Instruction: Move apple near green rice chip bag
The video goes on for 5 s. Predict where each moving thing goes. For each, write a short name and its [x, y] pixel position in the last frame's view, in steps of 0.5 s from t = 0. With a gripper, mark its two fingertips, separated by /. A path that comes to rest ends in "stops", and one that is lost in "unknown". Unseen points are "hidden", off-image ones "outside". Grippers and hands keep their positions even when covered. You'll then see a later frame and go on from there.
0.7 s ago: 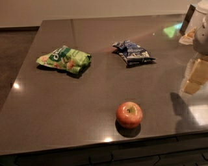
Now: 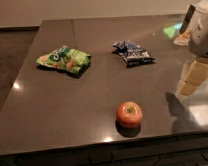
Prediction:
red apple: [129, 115] [129, 115] [129, 115] [129, 115] [129, 115] [129, 115] [129, 115] [126, 111] [117, 97] [107, 84] [97, 77]
robot gripper: [175, 42]/[179, 97] [153, 53]/[163, 110] [139, 66]/[153, 124] [130, 77]/[149, 138] [126, 85]/[146, 146] [124, 91]/[140, 144] [122, 97]/[134, 137] [118, 97]/[126, 126] [111, 83]/[116, 111] [102, 71]/[105, 97] [94, 65]/[95, 90]

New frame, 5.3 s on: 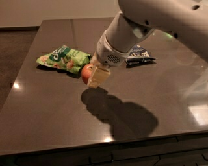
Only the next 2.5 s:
red apple: [93, 75] [91, 72] [90, 71] stops
robot gripper: [91, 63]/[90, 87] [90, 61]/[87, 83] [89, 60]/[86, 81] stops

